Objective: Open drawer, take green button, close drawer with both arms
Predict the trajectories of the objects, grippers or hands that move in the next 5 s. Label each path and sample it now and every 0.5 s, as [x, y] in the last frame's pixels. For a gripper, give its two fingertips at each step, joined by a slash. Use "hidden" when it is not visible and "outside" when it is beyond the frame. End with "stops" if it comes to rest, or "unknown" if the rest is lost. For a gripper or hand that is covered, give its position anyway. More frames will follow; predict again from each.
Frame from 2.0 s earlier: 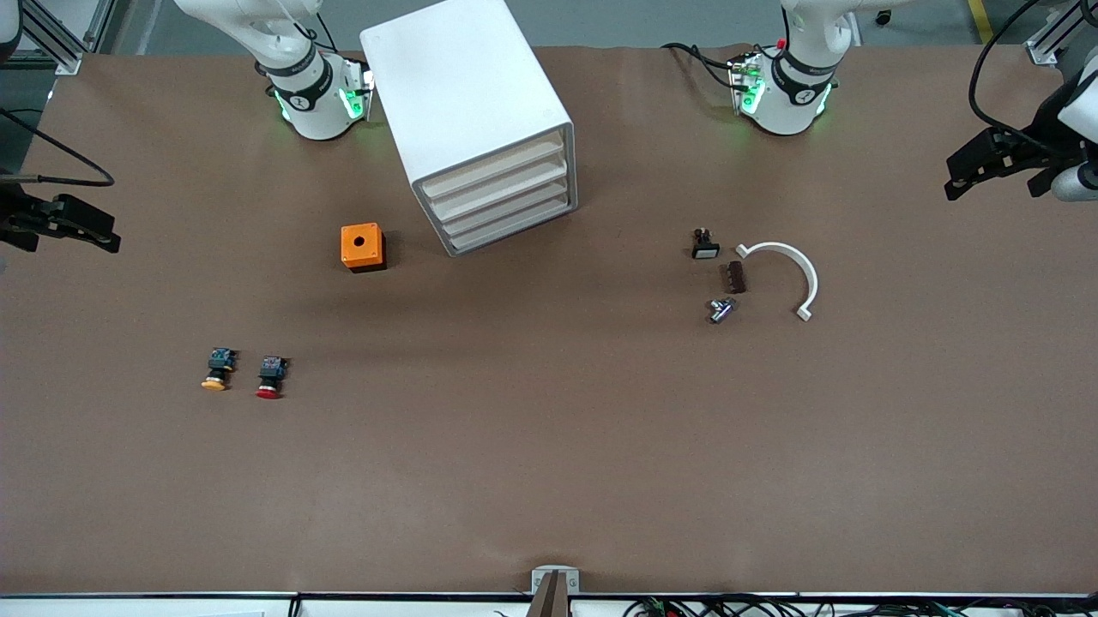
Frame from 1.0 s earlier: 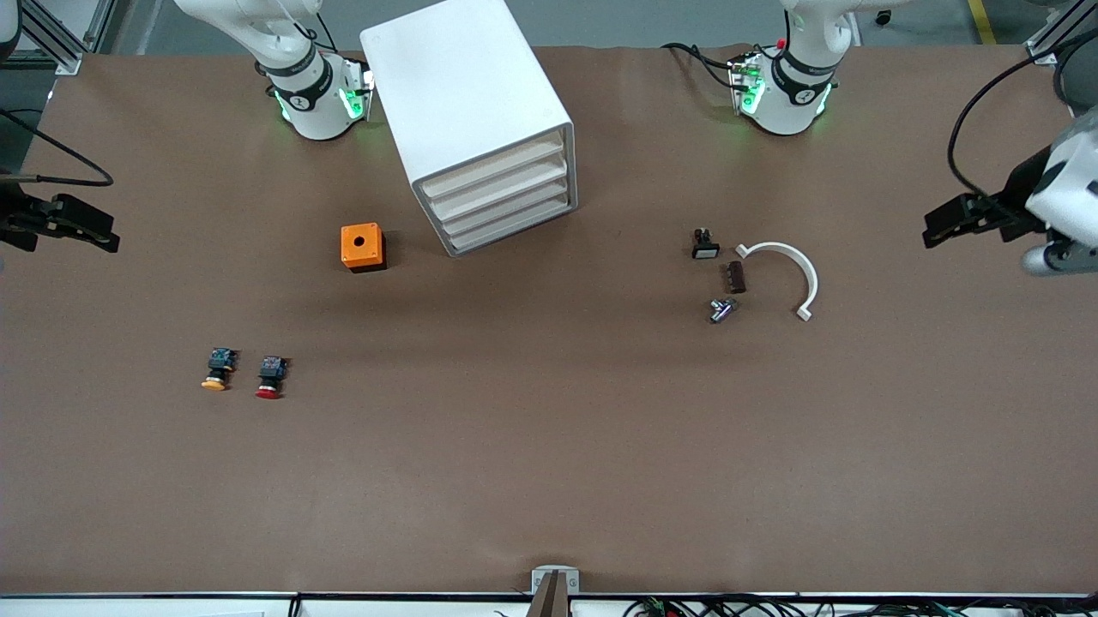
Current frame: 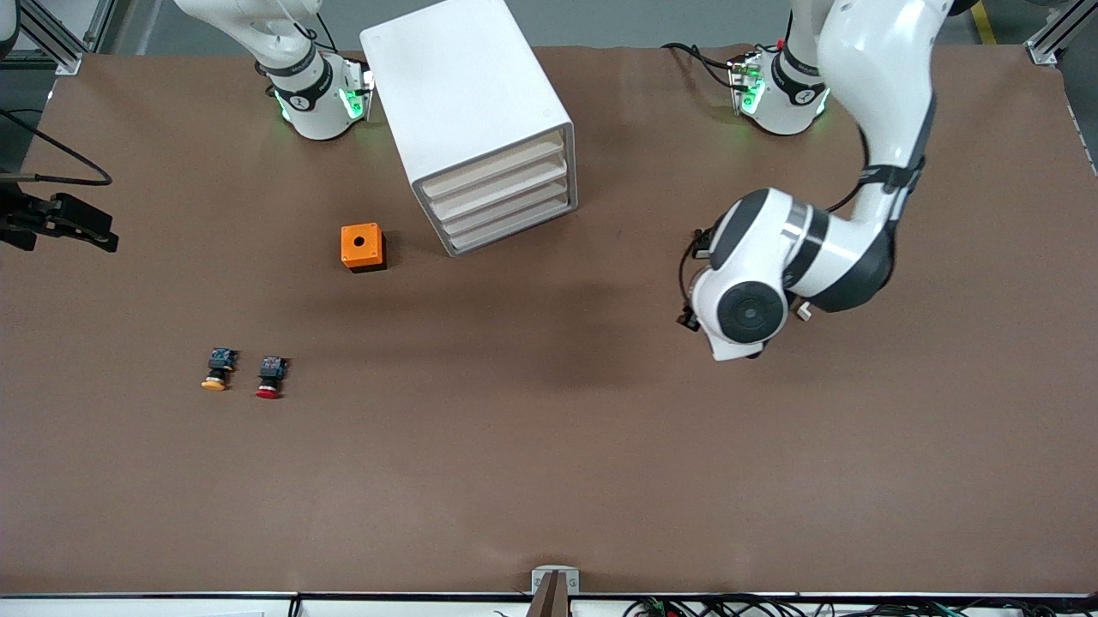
white drawer: [491, 182] [491, 182] [491, 182] [491, 182] [491, 182] [491, 182] [494, 189] [506, 211] [522, 240] stops
green push button: hidden hidden hidden hidden hidden hidden hidden [506, 226] [523, 259] [525, 264] [523, 269]
robot's left gripper: [692, 304]/[719, 260] [612, 301]/[616, 254] [557, 277]/[554, 231] [539, 255]/[531, 222] [520, 228]/[514, 207] [513, 212]/[507, 195] [510, 205]/[508, 200] [536, 251]/[534, 246] [553, 281]/[552, 276] [581, 319]/[574, 292] [637, 361]/[624, 321]
robot's right gripper: [36, 244]/[113, 245] [37, 244]/[113, 245] [37, 244]/[113, 245] [37, 244]/[113, 245] [40, 244]/[117, 245] [112, 255]/[185, 256] [272, 263]/[334, 278] [404, 261]/[453, 290] [474, 257]/[507, 296] [496, 251]/[525, 290] [499, 252]/[525, 290]

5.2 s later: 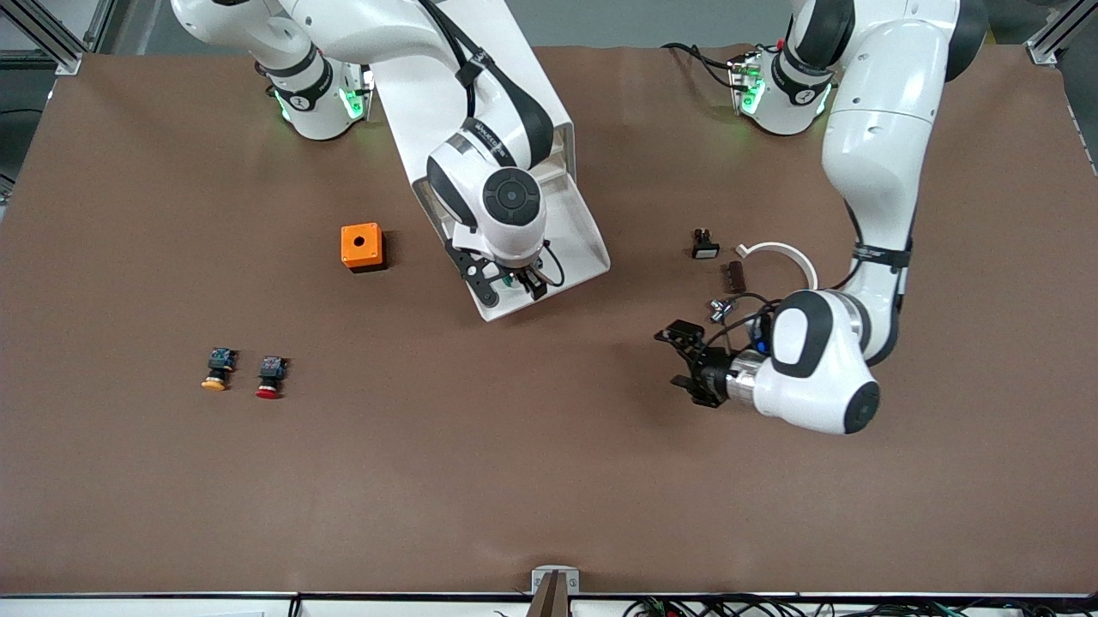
white drawer: [523, 245] [523, 245] [523, 245] [523, 245] [523, 245] [523, 245] [523, 245] [511, 222] [499, 197] [491, 182] [491, 182]
green push button: [522, 271] [522, 271] [522, 271] [472, 293] [355, 347] [312, 380] [295, 408] [303, 400] [314, 390] [322, 383] [324, 382]
robot's left gripper: [670, 377]/[654, 336] [748, 395]/[731, 353] [806, 403]/[797, 351] [779, 388]/[792, 336] [721, 365]/[744, 320] [633, 341]/[664, 306] [573, 300]/[610, 276] [549, 273]/[588, 253] [530, 246]/[569, 229] [518, 225]/[558, 210] [518, 223]/[557, 206]
robot's right gripper: [501, 249]/[528, 287] [508, 247]/[535, 284] [518, 257]/[530, 273] [488, 256]/[502, 273] [343, 321]/[367, 330] [276, 381]/[301, 381] [279, 396]/[303, 395] [298, 384]/[319, 384] [318, 372]/[338, 375] [308, 375]/[328, 377] [294, 376]/[340, 380]

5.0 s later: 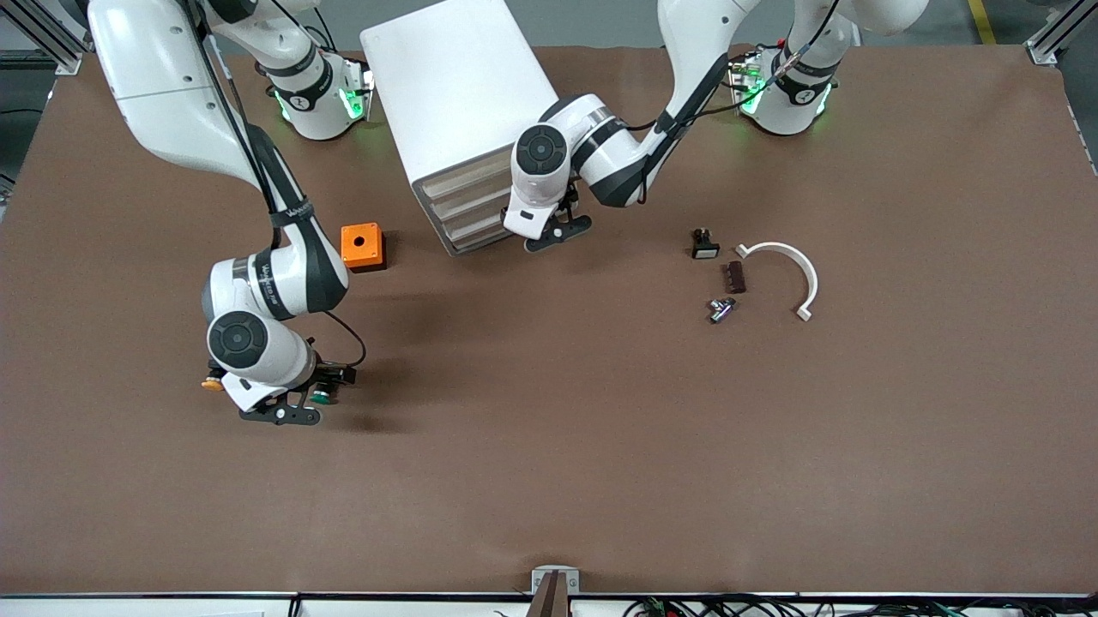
robot's left gripper: [518, 223]/[557, 206] [527, 256]/[565, 234] [650, 370]/[686, 337] [796, 397]/[832, 357] [876, 367]/[915, 324] [944, 317]/[996, 280] [985, 236]/[1050, 212] [969, 192]/[1041, 180] [935, 169]/[1008, 161] [928, 170]/[1001, 163] [937, 186]/[1010, 178]
robot's right gripper: [294, 376]/[340, 380] [257, 331]/[312, 337] [193, 263]/[255, 272] [107, 257]/[173, 262] [68, 246]/[138, 250] [50, 236]/[123, 240] [35, 232]/[109, 237] stops

